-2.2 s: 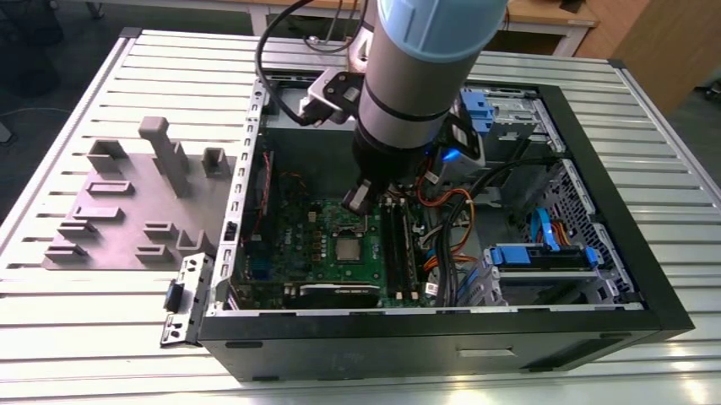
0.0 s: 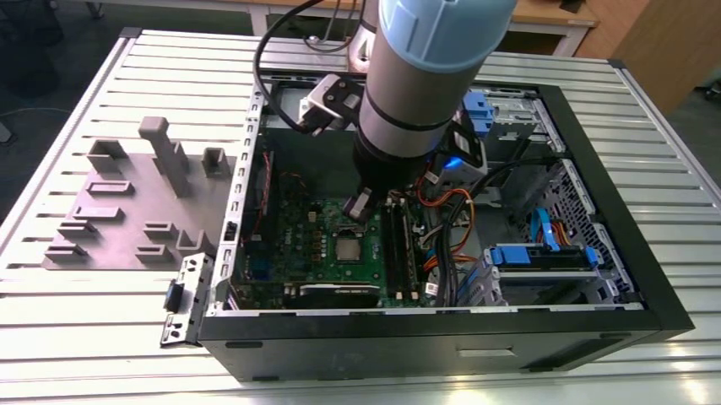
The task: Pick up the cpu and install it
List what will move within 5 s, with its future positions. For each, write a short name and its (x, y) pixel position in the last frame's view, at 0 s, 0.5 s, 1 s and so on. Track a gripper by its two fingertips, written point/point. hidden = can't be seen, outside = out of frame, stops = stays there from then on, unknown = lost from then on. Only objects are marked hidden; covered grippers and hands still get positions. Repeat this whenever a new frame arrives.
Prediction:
metal CPU socket load plate: (348, 226) (348, 240) (348, 251) stops
gripper: (374, 211)/(374, 211) (374, 212)/(374, 213) (374, 214)/(374, 214) (374, 216)/(374, 216) (374, 216)/(374, 216) (374, 216)/(374, 216) (374, 216)/(374, 216) (368, 216)/(368, 216) (364, 219)/(364, 219) stops

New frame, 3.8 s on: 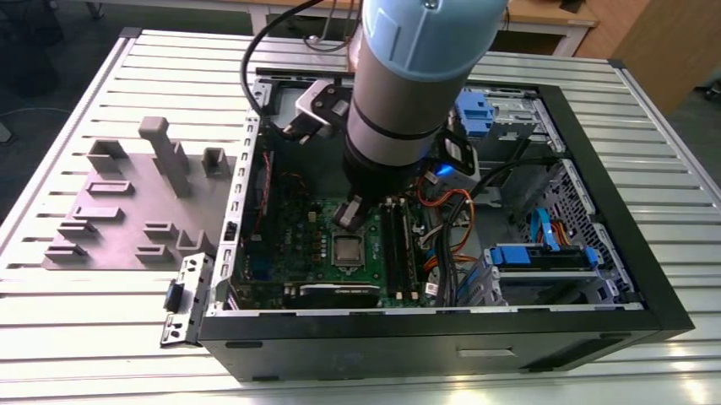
gripper: (366, 217)/(366, 217) (362, 220)/(362, 220) (362, 221)/(362, 221) (362, 221)/(362, 221) (362, 221)/(362, 221) (362, 221)/(362, 221) (362, 219)/(362, 220) (366, 217)/(366, 217) (375, 213)/(375, 213) (379, 210)/(379, 210) (381, 207)/(381, 207)

